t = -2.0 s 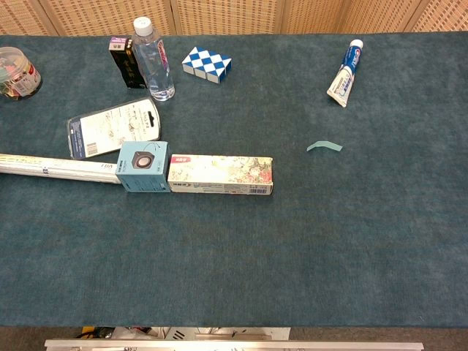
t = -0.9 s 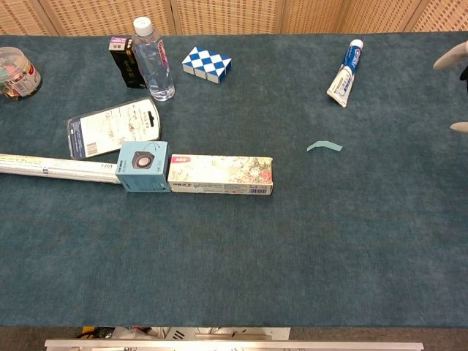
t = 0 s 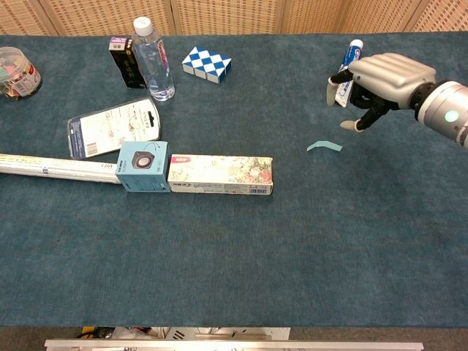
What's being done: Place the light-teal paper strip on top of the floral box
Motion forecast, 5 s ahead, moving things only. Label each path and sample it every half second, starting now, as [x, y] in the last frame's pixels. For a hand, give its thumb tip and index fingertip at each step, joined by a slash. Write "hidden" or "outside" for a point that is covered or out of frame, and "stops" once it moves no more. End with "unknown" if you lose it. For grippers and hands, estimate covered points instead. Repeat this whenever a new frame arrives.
light-teal paper strip: [325, 146] [325, 146] [325, 146] [325, 145] [323, 144] [313, 137] [278, 119] [249, 147] [244, 159] [242, 163] [241, 164]
right robot hand: [341, 125]/[331, 104] [328, 140]/[319, 125] [331, 146]/[325, 135] [331, 148]/[328, 140] [327, 145]/[326, 140] [315, 136]/[315, 133] [281, 116]/[280, 114] [252, 143]/[251, 140] [247, 157]/[245, 154] [246, 161]/[243, 158] [245, 160]/[239, 154]

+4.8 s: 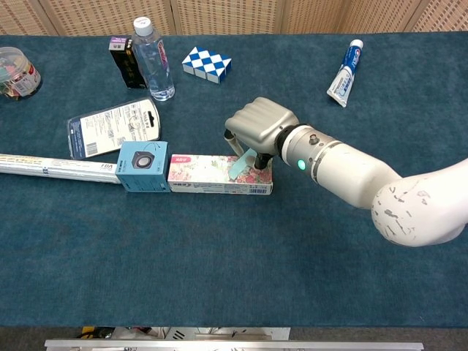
right robot hand: [246, 160]/[242, 156] [244, 159]/[235, 151] [236, 165]/[225, 153] [231, 171]/[217, 155] [231, 173]/[217, 155] [238, 155]/[225, 135] [301, 97]/[294, 75] [363, 64]/[361, 39] [363, 75]/[358, 48] [367, 80]/[364, 54] [373, 81]/[369, 53]
left robot hand: outside outside outside outside outside outside outside [20, 170]/[67, 132] [92, 174]/[145, 145] [148, 173]/[200, 151] [177, 181]/[225, 162]

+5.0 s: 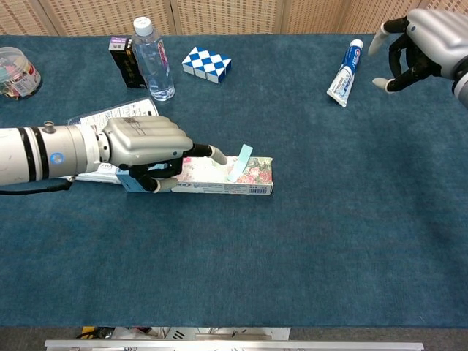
right robot hand: [373, 81]/[369, 53] [379, 85]/[376, 58] [380, 86]/[377, 59] [381, 87]/[378, 60] [382, 86]/[379, 59] [383, 87]/[380, 59] [385, 87]/[382, 59] [386, 87]/[384, 59] [387, 88]/[385, 60] [390, 86]/[388, 58] [393, 84]/[390, 55]
left robot hand: [177, 181]/[225, 162] [189, 188]/[233, 171] [189, 190]/[232, 173] [189, 191]/[232, 175] [189, 194]/[232, 179] [192, 196]/[235, 181] [195, 197]/[239, 181] [193, 195]/[237, 179] [192, 192]/[234, 175] [190, 188]/[232, 172] [187, 189]/[229, 173]

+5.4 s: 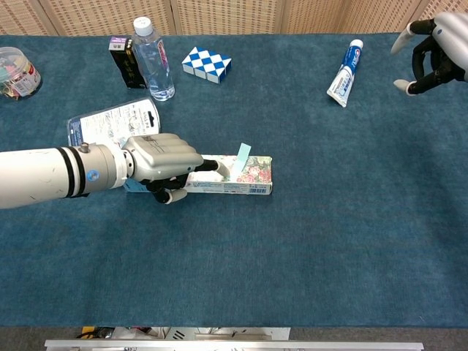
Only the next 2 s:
right robot hand: [394, 83]/[392, 53] [395, 83]/[393, 52] [412, 78]/[412, 44] outside outside
left robot hand: [186, 192]/[228, 176] [185, 194]/[228, 178] [173, 173]/[216, 151] outside outside

